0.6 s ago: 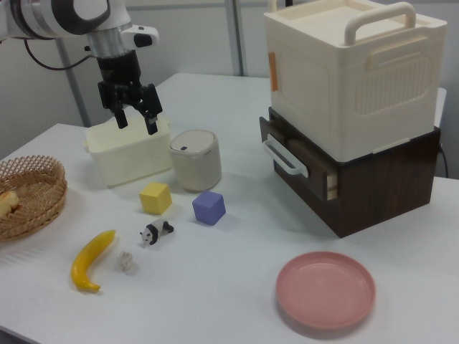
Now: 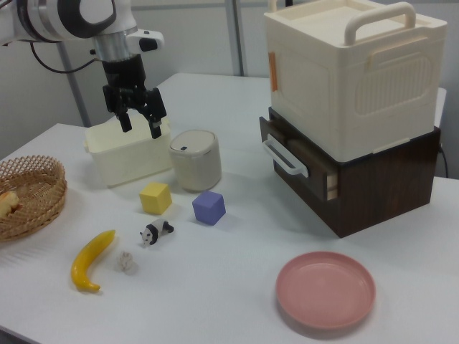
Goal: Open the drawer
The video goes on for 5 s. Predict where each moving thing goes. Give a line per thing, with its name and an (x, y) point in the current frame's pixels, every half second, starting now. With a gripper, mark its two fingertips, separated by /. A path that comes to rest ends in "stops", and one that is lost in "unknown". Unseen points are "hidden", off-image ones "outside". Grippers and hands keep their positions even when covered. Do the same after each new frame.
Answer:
gripper: (157, 137)/(130, 132) (156, 138)/(129, 133) (157, 139)/(130, 134) (154, 138)/(127, 133) (152, 138)/(125, 133) (152, 139)/(126, 134) (160, 139)/(129, 137) (203, 144)/(169, 148) (252, 149)/(219, 159) (283, 145)/(252, 163) (291, 144)/(265, 168)

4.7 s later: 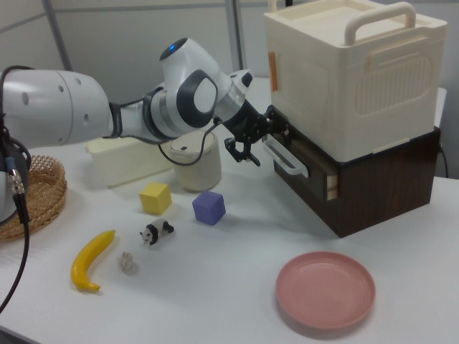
dark wooden drawer with white handle: (328, 147) (328, 147) (328, 147) (328, 147) (328, 147) (328, 147) (327, 147) (316, 152) (301, 157) stops
gripper: (289, 142)/(261, 163) (289, 145)/(264, 169) (285, 145)/(265, 166) (284, 145)/(267, 165) (283, 150)/(270, 165) (281, 158)/(274, 165) (280, 158)/(276, 163) (268, 162)/(264, 166) (251, 168)/(247, 172) (247, 159)/(233, 173) (231, 146)/(204, 167)

